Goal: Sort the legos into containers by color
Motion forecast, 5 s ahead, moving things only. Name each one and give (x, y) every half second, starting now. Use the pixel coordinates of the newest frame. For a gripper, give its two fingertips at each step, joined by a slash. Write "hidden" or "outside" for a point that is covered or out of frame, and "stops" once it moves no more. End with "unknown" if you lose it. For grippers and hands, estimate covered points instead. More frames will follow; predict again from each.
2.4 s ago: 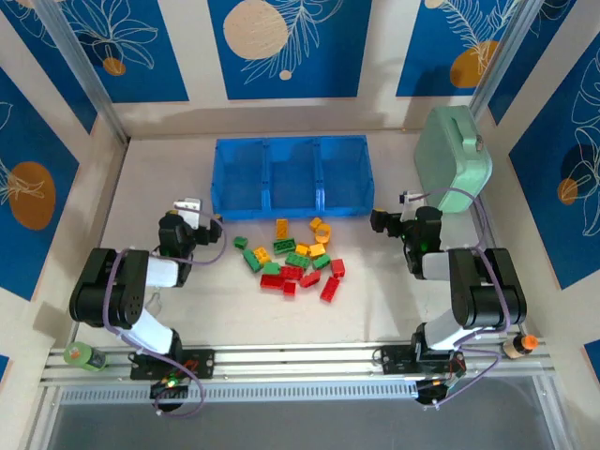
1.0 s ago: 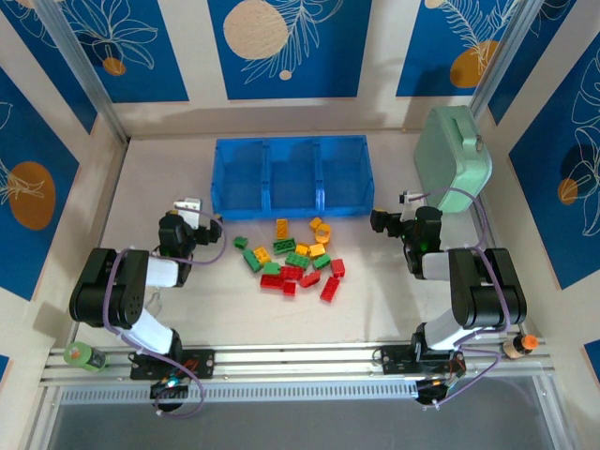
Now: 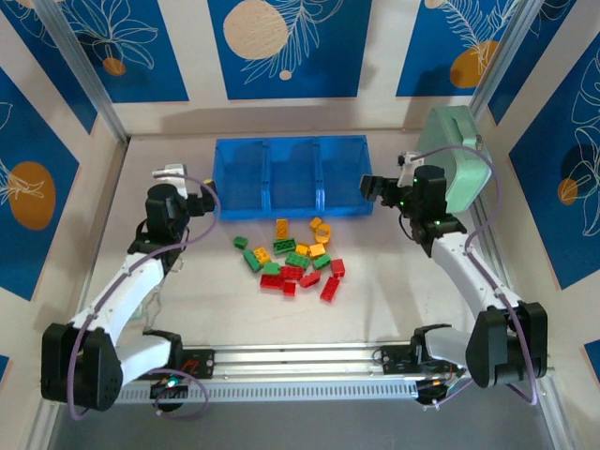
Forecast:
long green brick: (251, 261) (251, 261) (251, 261) (251, 261) (249, 262) (248, 263) (247, 264) (264, 238) (285, 205) (293, 188) (305, 195)
robot's left gripper: (172, 186)/(207, 183) (201, 218)/(231, 214) (226, 243)/(250, 240) (240, 258)/(258, 254) (241, 260)/(253, 258) (238, 261)/(252, 259) (241, 263)/(249, 262) (252, 242)/(259, 241) (285, 194)/(293, 194) (290, 182)/(298, 182) (281, 167)/(303, 167)
robot's right gripper: (368, 179)/(399, 180) (360, 215)/(389, 223) (346, 230)/(375, 235) (341, 238)/(367, 242) (344, 241)/(369, 245) (345, 240)/(370, 245) (347, 243)/(371, 248) (347, 245)/(371, 251) (339, 253)/(364, 257) (342, 257)/(367, 261) (338, 261)/(364, 263)

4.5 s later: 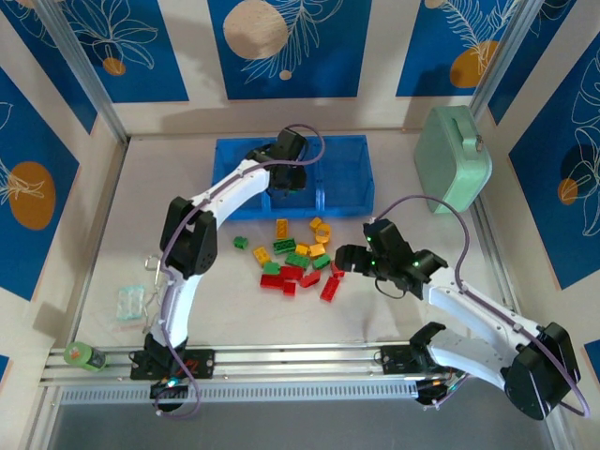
long green brick: (293, 188) (305, 195) stops
rounded yellow brick: (322, 233) (322, 233) (322, 233) (322, 235) (323, 235) (325, 236) (331, 232) (341, 201) (344, 189) stops
robot's left gripper: (290, 182)/(298, 182) (281, 167)/(302, 167) (248, 226)/(270, 226) (227, 260)/(248, 259) (221, 266)/(242, 265) (220, 266)/(241, 265) (221, 266)/(243, 265) (225, 267)/(246, 267) (230, 273)/(251, 272) (248, 282)/(269, 284) (257, 280)/(277, 281)
robot's right gripper: (342, 257)/(367, 261) (338, 261)/(364, 263) (329, 248)/(353, 249) (320, 232)/(343, 233) (318, 234)/(336, 234) (321, 234)/(335, 234) (329, 234)/(341, 234) (343, 185)/(355, 187) (332, 176)/(363, 179) (341, 212)/(372, 216) (345, 227)/(374, 233)

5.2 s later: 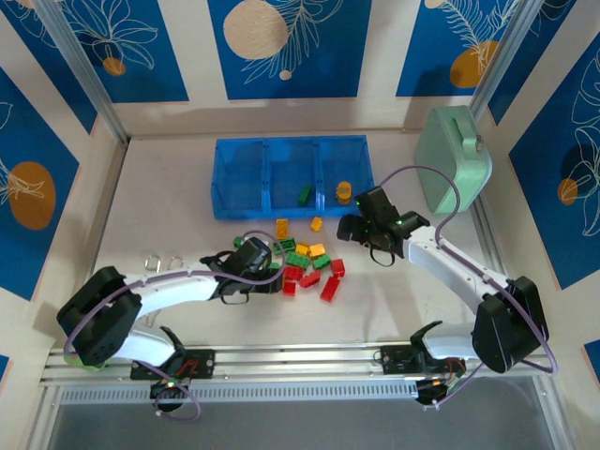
long red brick: hidden (274, 280) (274, 280) (274, 280) hidden hidden hidden (243, 197) stops
robot's left gripper: (258, 280)/(278, 281) (265, 277)/(276, 278) (255, 274)/(266, 274) (254, 279)/(281, 281) (258, 281)/(283, 285) (255, 278)/(274, 281) (230, 217)/(250, 215) (227, 184)/(251, 180) (220, 175)/(249, 170) (216, 222)/(246, 220) (210, 241)/(240, 238)
robot's right gripper: (347, 230)/(376, 237) (351, 233)/(379, 241) (349, 236)/(377, 243) (347, 237)/(376, 244) (349, 239)/(377, 246) (352, 241)/(380, 249) (348, 244)/(376, 251) (341, 253)/(370, 258) (328, 279)/(356, 282) (321, 294)/(345, 297) (327, 292)/(339, 293)

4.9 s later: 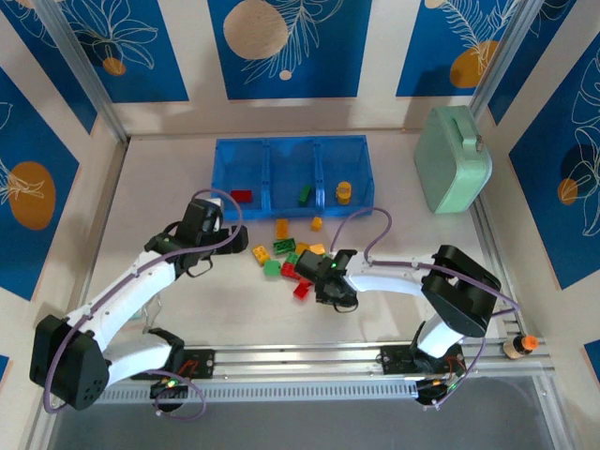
robot's left gripper: (210, 238)/(240, 235) (207, 260)/(236, 256) (207, 278)/(234, 272) (206, 283)/(232, 279) (216, 276)/(242, 276) (265, 272)/(286, 280) (300, 264)/(315, 271) (306, 267)/(319, 275) (304, 274)/(318, 282) (307, 277)/(315, 283) (288, 250)/(297, 254)
robot's right gripper: (329, 294)/(343, 296) (304, 261)/(315, 262) (254, 210)/(264, 208) (242, 184)/(254, 182) (246, 180)/(269, 175) (303, 199)/(328, 199) (355, 240)/(380, 245) (366, 248)/(389, 255) stops

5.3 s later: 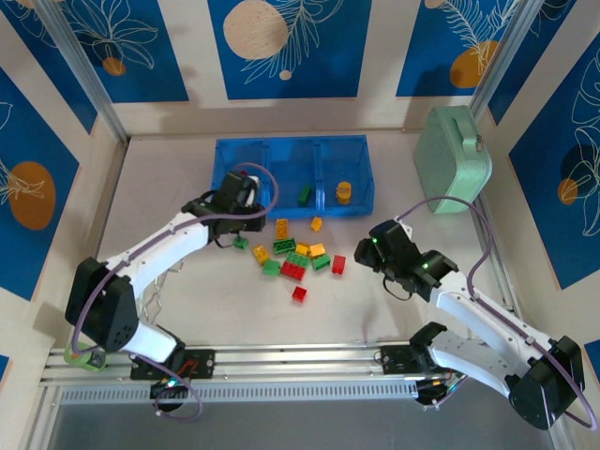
small red brick: (338, 264) (338, 264) (338, 264) (338, 264) hidden hidden hidden (254, 186) stops
robot's left gripper: (253, 218)/(262, 218) (224, 183)/(247, 181) (229, 194)/(256, 194) (230, 250)/(256, 251) (222, 256)/(248, 257) (212, 273)/(237, 272) (210, 284)/(235, 283) (212, 284)/(237, 282) (222, 269)/(248, 269) (225, 244)/(249, 242) (231, 241)/(253, 239)
robot's right gripper: (364, 250)/(386, 258) (358, 255)/(379, 262) (344, 253)/(368, 258) (335, 262)/(355, 264) (333, 261)/(344, 262) (292, 214)/(304, 213) (246, 181)/(257, 179) (236, 177)/(260, 174) (249, 179)/(276, 173) (304, 225)/(329, 221) (331, 251)/(355, 252)

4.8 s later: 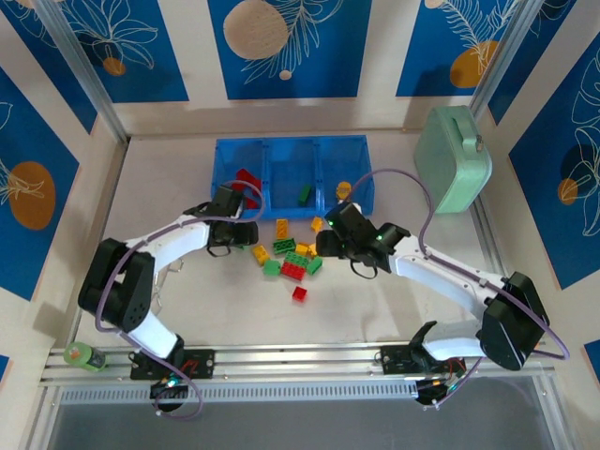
small green brick: (241, 243) (241, 243) hidden hidden hidden (290, 195) stops
medium green brick: (314, 265) (314, 265) (314, 265) (314, 265) (314, 265) (314, 265) (314, 265) hidden hidden hidden (299, 193)
robot's left gripper: (228, 238)/(251, 236) (235, 241)/(252, 240) (235, 244)/(246, 244) (254, 210)/(264, 210) (275, 185)/(286, 186) (273, 176)/(298, 181) (246, 226)/(272, 232) (227, 258)/(253, 260) (226, 259)/(253, 261) (227, 268)/(253, 270) (228, 278)/(253, 279)
robot's right gripper: (325, 242)/(350, 242) (338, 250)/(361, 252) (341, 252)/(363, 255) (349, 252)/(370, 257) (352, 260)/(372, 265) (347, 263)/(370, 268) (321, 258)/(343, 260) (310, 260)/(326, 261) (314, 264)/(321, 265) (306, 214)/(314, 215) (294, 186)/(301, 187)

